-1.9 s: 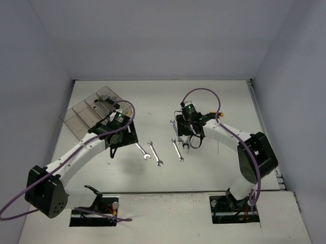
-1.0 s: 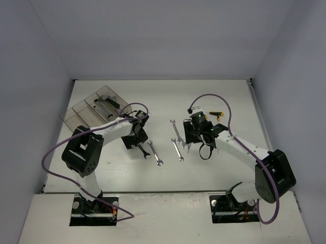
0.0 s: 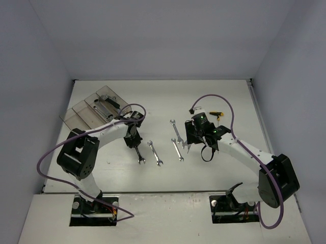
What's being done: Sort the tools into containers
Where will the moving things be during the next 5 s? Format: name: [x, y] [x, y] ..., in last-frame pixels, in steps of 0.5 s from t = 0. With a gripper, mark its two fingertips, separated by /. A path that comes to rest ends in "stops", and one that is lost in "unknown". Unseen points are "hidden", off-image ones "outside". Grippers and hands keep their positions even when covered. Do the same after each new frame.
silver open-end wrench: [138, 151] [135, 148] [120, 132] [99, 119] [93, 115] [91, 117] [93, 120] stops
robot's left gripper: [133, 146]/[136, 145] [131, 143]/[134, 142] [117, 127]/[119, 125] [94, 115]/[97, 113] [90, 115]/[92, 113] [88, 116]/[90, 114] [83, 116]/[92, 110] [123, 121]/[137, 118] [124, 130]/[139, 129] [123, 135]/[137, 134] [125, 135]/[140, 134]
robot's right gripper: [188, 139]/[196, 137] [188, 139]/[196, 137] [187, 138]/[196, 136] [187, 138]/[196, 136] [187, 138]/[196, 136] [187, 139]/[196, 137] [187, 139]/[196, 137] [188, 137]/[197, 136] [188, 130]/[194, 131] [187, 129]/[192, 131] [187, 131]/[192, 132]

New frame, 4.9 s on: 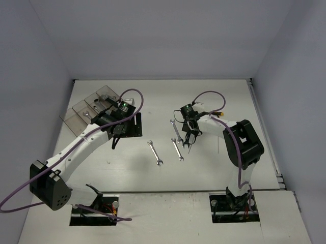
large silver wrench: [190, 135] [190, 135] [190, 136] [182, 132] [176, 131] [172, 132] [159, 124] [116, 111] [93, 115] [90, 119] [91, 122]
robot's left gripper: [125, 135]/[139, 134] [128, 134]/[142, 133] [142, 130]/[155, 128] [153, 128]/[164, 125] [162, 123]/[171, 119] [169, 122]/[173, 119] [168, 118]/[169, 117] [109, 98]/[110, 97] [84, 107]/[85, 105] [82, 113]/[84, 110] [81, 112]/[89, 104]
robot's right gripper: [187, 131]/[192, 132] [188, 133]/[191, 133] [189, 134]/[192, 134] [181, 130]/[184, 129] [174, 130]/[176, 130] [170, 130]/[172, 130] [166, 129]/[174, 127] [172, 123]/[183, 120] [175, 129]/[186, 126] [176, 131]/[187, 127] [175, 132]/[186, 129]

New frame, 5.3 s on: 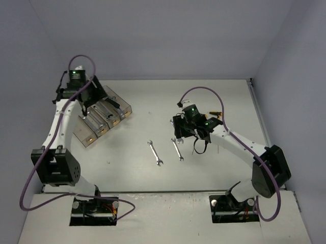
silver open-end wrench: [155, 153] [155, 153] [155, 153] [155, 153] [150, 149] [129, 136] [95, 116] [93, 119] [93, 120] [93, 120] hidden
robot's left gripper: [97, 102]/[108, 96] [133, 146]/[147, 142] [147, 150]/[159, 146] [150, 152]/[157, 148] [152, 149]/[154, 148] [121, 120]/[123, 119] [84, 108]/[86, 107] [89, 117]/[92, 115] [85, 112]/[95, 105] [117, 130]/[130, 125] [114, 137]/[128, 131]
robot's right gripper: [175, 134]/[185, 132] [181, 134]/[191, 133] [195, 138]/[206, 138] [196, 141]/[207, 141] [195, 142]/[206, 141] [195, 143]/[205, 142] [192, 143]/[203, 142] [190, 142]/[200, 141] [183, 135]/[191, 134] [176, 133]/[183, 131] [173, 131]/[179, 130]

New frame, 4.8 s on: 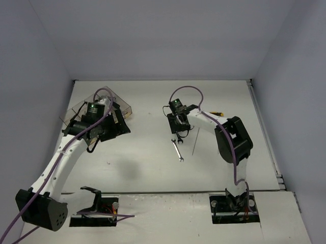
silver open-end wrench: [176, 132] [175, 131] [174, 130] [166, 128] [159, 127] [157, 129] [142, 125] [107, 116] [93, 118] [94, 119] [94, 120]
robot's left gripper: [115, 136]/[129, 130] [115, 138]/[129, 132] [122, 132]/[135, 126] [138, 123]/[149, 117] [147, 123]/[157, 117] [152, 122]/[157, 119] [153, 120]/[155, 119] [106, 104]/[108, 103] [87, 112]/[88, 111] [84, 115]/[90, 108] [100, 109]/[112, 101]
robot's right gripper: [174, 132]/[182, 130] [174, 131]/[176, 130] [174, 131]/[176, 131] [167, 126]/[169, 126] [157, 127]/[159, 126] [155, 128]/[157, 127] [152, 128]/[156, 126] [159, 127]/[167, 124] [168, 131]/[176, 129] [170, 136]/[178, 133] [174, 143]/[180, 141]

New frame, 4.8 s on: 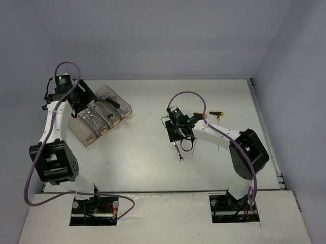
small silver wrench: [177, 149] [177, 149] [177, 149] [176, 150] [168, 143] [161, 137] [159, 135] [153, 130] [102, 114] [90, 118] [91, 120]
robot's left gripper: [89, 107]/[98, 98] [113, 130]/[127, 125] [120, 135]/[135, 131] [126, 135]/[141, 132] [139, 132]/[152, 128] [147, 128]/[159, 122] [155, 127]/[158, 125] [152, 123]/[153, 122] [93, 103]/[94, 102] [83, 114]/[86, 111] [83, 110]/[92, 103]
robot's right gripper: [171, 140]/[178, 138] [175, 147]/[182, 146] [174, 148]/[179, 147] [174, 148]/[176, 148] [166, 142]/[168, 141] [159, 134]/[161, 134] [157, 133]/[158, 132] [155, 132]/[162, 129] [179, 126]/[187, 125] [184, 130]/[192, 130] [193, 131]/[199, 132]

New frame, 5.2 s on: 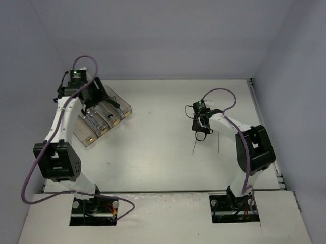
yellow-black T-handle hex key: [198, 131] [198, 131] [196, 131] [192, 134] [178, 126] [169, 127] [167, 126] [166, 127] [165, 127] [150, 123] [94, 126]
robot's left gripper: [98, 104]/[108, 98] [127, 126]/[139, 124] [130, 127]/[142, 125] [143, 124]/[154, 121] [156, 124]/[166, 121] [157, 119]/[165, 116] [157, 119]/[165, 116] [157, 116]/[165, 113] [162, 114]/[164, 113] [149, 110]/[151, 109] [81, 114]/[83, 112]
robot's right gripper: [196, 130]/[203, 131] [197, 126]/[201, 127] [198, 124]/[199, 124] [189, 127]/[191, 127] [177, 119]/[178, 119] [168, 120]/[169, 120] [165, 120]/[166, 120] [163, 121]/[164, 121] [163, 121]/[164, 121] [162, 120]/[170, 119] [184, 117]/[193, 117]

